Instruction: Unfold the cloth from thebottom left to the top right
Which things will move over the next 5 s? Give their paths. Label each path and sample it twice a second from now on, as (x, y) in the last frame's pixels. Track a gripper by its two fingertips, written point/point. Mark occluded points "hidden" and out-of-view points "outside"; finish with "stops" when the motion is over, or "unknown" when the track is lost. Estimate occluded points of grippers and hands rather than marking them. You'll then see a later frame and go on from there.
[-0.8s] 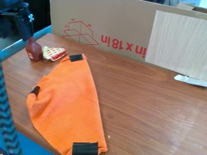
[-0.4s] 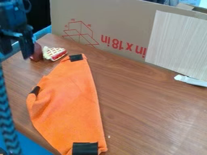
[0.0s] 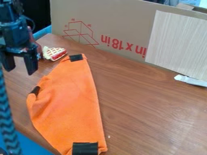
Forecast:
robot gripper: (9, 71)/(31, 74) (10, 83)/(33, 87) (13, 91)/(34, 96) (17, 95)/(35, 99) (18, 97)/(33, 100) (18, 98)/(30, 101) (16, 100)/(31, 102) (14, 101)/(34, 104) (19, 103)/(31, 106) (22, 104)/(27, 105) (29, 80)/(33, 80)

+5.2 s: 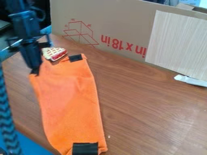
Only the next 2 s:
orange cloth: (69, 101) (76, 104) (79, 100) (87, 92) (91, 89)
robot gripper: (32, 68)/(37, 68) (62, 63)/(66, 63) (89, 63)/(93, 63) (119, 60)/(123, 60) (134, 58)/(138, 58)

